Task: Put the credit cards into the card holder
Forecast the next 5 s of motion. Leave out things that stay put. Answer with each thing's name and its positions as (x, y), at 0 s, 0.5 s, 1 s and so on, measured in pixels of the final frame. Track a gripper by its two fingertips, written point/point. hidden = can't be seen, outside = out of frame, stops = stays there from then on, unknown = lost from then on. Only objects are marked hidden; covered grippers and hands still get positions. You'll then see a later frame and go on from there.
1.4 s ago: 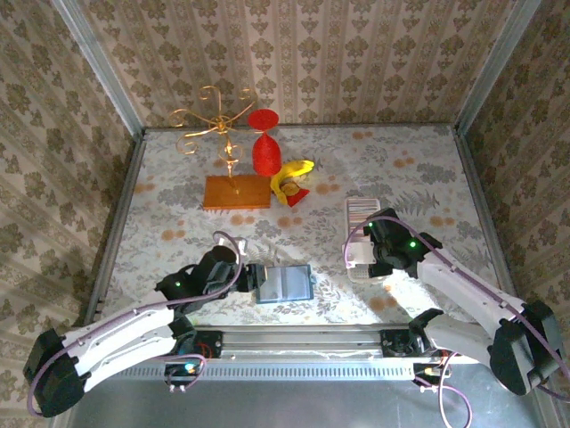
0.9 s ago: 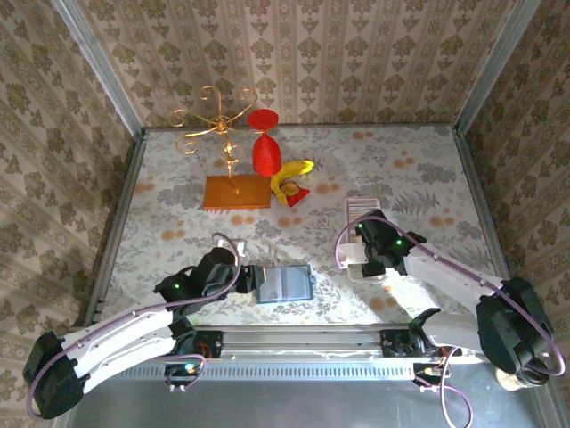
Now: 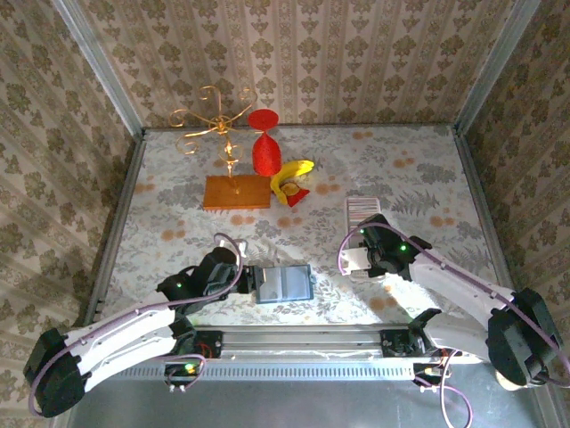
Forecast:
pale credit card: hidden hidden hidden (304, 267) (287, 282) (283, 281) (280, 281) (279, 281) stops
robot's left gripper: (254, 272)/(263, 272) (254, 272)/(263, 272) (255, 273)/(261, 273) (253, 279)/(261, 278) (254, 283)/(262, 283) (255, 286)/(261, 285) stops
robot's right gripper: (366, 258)/(365, 250) (369, 258)/(368, 257) (340, 254)/(340, 254) (296, 272)/(296, 272) (288, 280)/(288, 280) (285, 280)/(285, 280) (282, 279)/(282, 279) (280, 281)/(289, 284) stops

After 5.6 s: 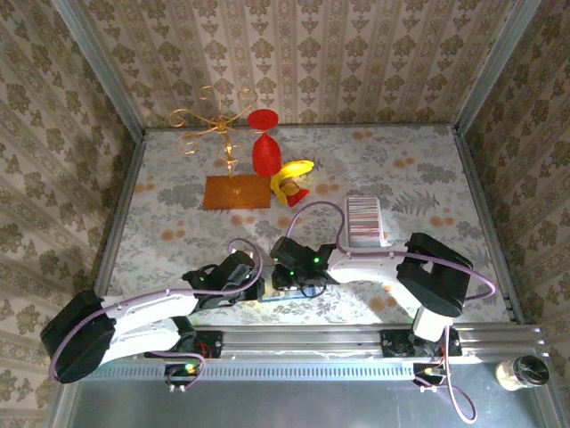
robot's left gripper: (260, 286)/(263, 285) (260, 286)/(263, 285) (260, 286)/(263, 286) (260, 286)/(263, 285) (256, 284)/(260, 284) (246, 280)/(249, 280) (217, 281)/(226, 278) (194, 269)/(209, 263) (221, 265)/(235, 261) (251, 271)/(265, 270) (251, 271)/(264, 271)
robot's right gripper: (278, 283)/(285, 283) (281, 281)/(292, 281) (298, 289)/(309, 289) (290, 288)/(304, 288) (280, 283)/(293, 284) (273, 283)/(285, 284) (263, 285)/(275, 285) (239, 278)/(250, 279) (288, 249)/(298, 234) (367, 264)/(365, 230) (365, 262)/(359, 230)

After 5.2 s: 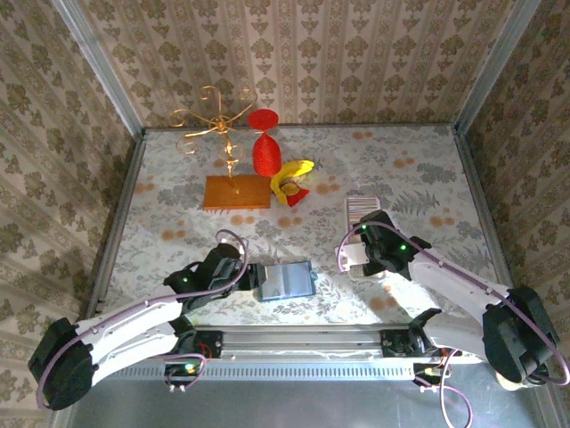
robot's left gripper: (251, 271)/(264, 271) (254, 271)/(262, 270) (255, 271)/(262, 270) (255, 272)/(262, 272) (255, 273)/(263, 273) (252, 280)/(264, 279) (254, 281)/(264, 280) stops
robot's right gripper: (365, 260)/(358, 231) (366, 256)/(363, 243) (366, 255)/(365, 249) (366, 262)/(366, 262) (338, 248)/(338, 248) (299, 267)/(299, 267) (291, 270)/(291, 270) stops

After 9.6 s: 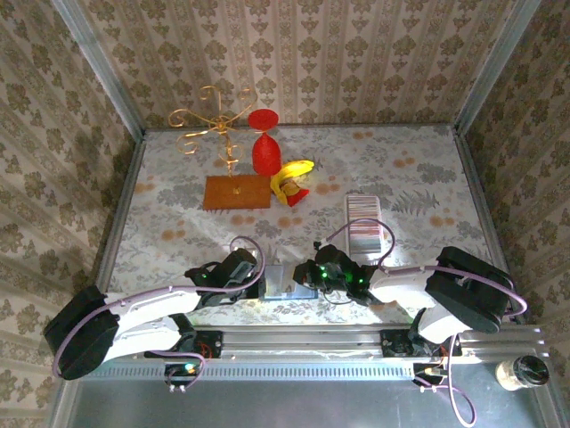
pale credit card: (289, 278) (289, 280) (285, 280) (284, 281) (282, 282) stops
robot's right gripper: (294, 275)/(294, 275) (294, 278)/(294, 278) (290, 277)/(295, 278) (290, 280)/(295, 282) (287, 282)/(292, 283) (287, 283)/(295, 284) (281, 284)/(288, 284) (281, 283)/(290, 284) (279, 283)/(286, 284) (294, 285)/(305, 285) (295, 290)/(309, 291)

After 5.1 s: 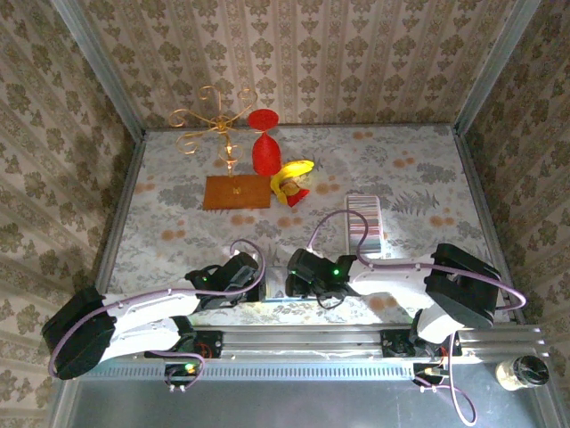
robot's left gripper: (260, 287)/(264, 287) (260, 288)/(264, 288) (260, 287)/(263, 287) (247, 282)/(247, 282) (216, 275)/(216, 275) (210, 267)/(221, 263) (242, 267)/(253, 266) (255, 266)/(265, 266) (257, 268)/(267, 269) stops
robot's right gripper: (292, 289)/(308, 290) (283, 285)/(298, 286) (273, 282)/(287, 285) (267, 280)/(280, 284) (248, 279)/(260, 282) (256, 254)/(268, 254) (331, 238)/(343, 217) (369, 260)/(369, 236) (372, 262)/(368, 237) (370, 262)/(364, 238) (364, 259)/(358, 231)

